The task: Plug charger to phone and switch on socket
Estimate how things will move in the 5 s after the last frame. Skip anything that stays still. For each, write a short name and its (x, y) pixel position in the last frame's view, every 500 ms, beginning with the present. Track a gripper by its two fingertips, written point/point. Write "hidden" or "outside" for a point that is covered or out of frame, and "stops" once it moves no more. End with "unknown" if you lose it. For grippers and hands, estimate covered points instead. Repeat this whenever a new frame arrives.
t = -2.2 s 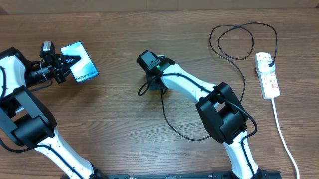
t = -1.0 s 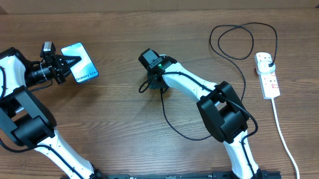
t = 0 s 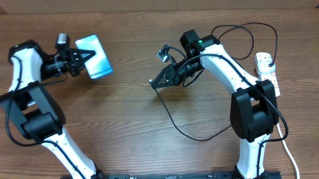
Galaxy smartphone: (94, 57) (100, 55) (106, 53) (107, 47) (110, 43) (119, 42) (129, 41) (133, 40) (133, 45) (136, 51) (145, 46)
robot's left gripper: (97, 52)/(97, 52) (112, 52)/(112, 52) (109, 48)/(109, 48) (115, 48)/(115, 48) (115, 36)/(115, 35) (134, 36)/(134, 36) (134, 37)/(134, 37) (135, 36)/(135, 35) (135, 31)/(135, 31) (136, 50)/(136, 50) (149, 37)/(149, 37)
robot's right gripper: (153, 86)/(153, 86) (151, 89)/(151, 89) (152, 94)/(152, 94) (140, 98)/(140, 98) (141, 96)/(141, 96) (147, 91)/(147, 91) (143, 84)/(143, 84) (144, 79)/(144, 79) (151, 91)/(151, 91) (169, 99)/(169, 99) (166, 92)/(166, 92)

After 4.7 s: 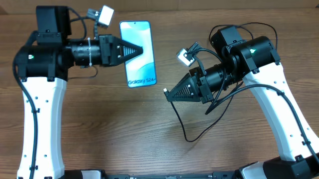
Galaxy smartphone: (138, 54) (149, 41) (150, 29) (151, 27) (153, 24) (155, 25) (153, 23) (152, 22) (150, 19) (149, 18) (147, 19)
robot's left gripper: (141, 49)/(141, 49) (151, 36)/(151, 35) (153, 23)/(153, 23) (154, 21)/(154, 21) (157, 19)/(157, 19) (157, 19)/(157, 19) (156, 17)/(156, 17) (155, 17)/(155, 17) (152, 14)/(152, 14) (151, 14)/(151, 13) (149, 14)/(149, 14)
robot's right gripper: (169, 99)/(169, 99) (164, 85)/(164, 85) (163, 78)/(163, 78) (166, 75)/(166, 75) (166, 72)/(166, 72) (166, 72)/(166, 72) (164, 68)/(164, 68) (164, 67)/(164, 67) (162, 62)/(162, 62) stops

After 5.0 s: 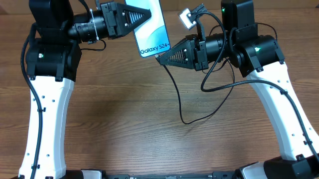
Galaxy smartphone: (147, 19) (143, 23) (135, 33) (112, 52) (86, 64) (77, 65) (76, 66) stops
black charger cable: (230, 62) (230, 62) (232, 63) (233, 64) (234, 65) (234, 65) (234, 65) (234, 65) (234, 65) (239, 64) (239, 64)
robot's left gripper: (149, 14)/(149, 14) (144, 21)/(144, 21) (142, 33)/(142, 32) (108, 57)/(109, 57) (84, 59)/(84, 59) (72, 62)/(72, 62) stops
robot's right gripper: (162, 60)/(162, 60) (160, 61)/(160, 61) (158, 76)/(158, 76) (172, 98)/(183, 94) (155, 89)/(170, 83) (139, 119)/(150, 107) (139, 113)/(147, 105) (139, 110)/(143, 106) (145, 110)/(145, 110) (191, 117)/(191, 116) (159, 83)/(177, 76)

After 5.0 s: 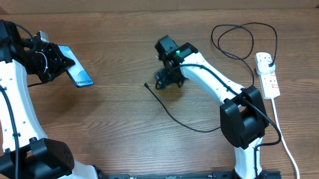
Galaxy smartphone: (75, 66) (78, 66) (82, 64) (82, 64) (83, 64) (86, 53) (87, 53) (89, 49) (92, 42) (102, 37) (123, 32)
black charger cable: (239, 64) (239, 64) (239, 64) (239, 64) (239, 64) (244, 65) (246, 65) (246, 65) (243, 65) (239, 65) (237, 65)
robot's left gripper: (73, 63)/(74, 63) (77, 63)/(77, 63) (82, 62)/(82, 61) (82, 61)/(82, 61) (82, 61)/(82, 61) (88, 48)/(88, 48) (89, 49)/(89, 49) (90, 46)/(90, 46) (95, 36)/(95, 36) (97, 35)/(97, 35) (133, 26)/(133, 26)
robot's right gripper: (159, 83)/(177, 76) (136, 91)/(150, 82) (143, 91)/(148, 87) (142, 89)/(147, 86) (149, 91)/(149, 91) (178, 88)/(178, 88) (181, 92)/(183, 91) (181, 92)/(181, 92) (177, 81)/(177, 81) (169, 85)/(169, 84) (164, 85)/(164, 85)

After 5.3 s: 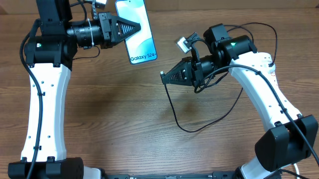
Galaxy smartphone: (136, 31) (139, 31) (143, 31) (148, 30) (151, 32) (150, 31) (150, 31) (150, 30) (149, 29) (150, 29) (151, 31)
robot's left gripper: (139, 27)/(139, 27) (142, 27)/(142, 27) (148, 26)/(148, 26) (149, 26)/(150, 26) (152, 27)/(152, 27) stops
robot's right gripper: (164, 81)/(164, 81) (163, 78)/(163, 78) (163, 78)/(163, 78) (163, 77)/(163, 77) (162, 76)/(162, 76) (162, 74)/(162, 74) (162, 72)/(162, 72) stops

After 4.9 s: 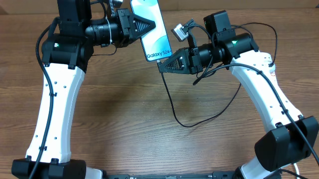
Galaxy smartphone: (151, 28) (152, 42) (165, 41) stops
robot's left gripper: (153, 25)/(153, 25) (154, 38)/(154, 38) (168, 36)/(168, 36) stops
robot's right gripper: (161, 70)/(161, 70) (168, 87)/(168, 87) (169, 87)/(169, 87) (175, 80)/(175, 80) stops

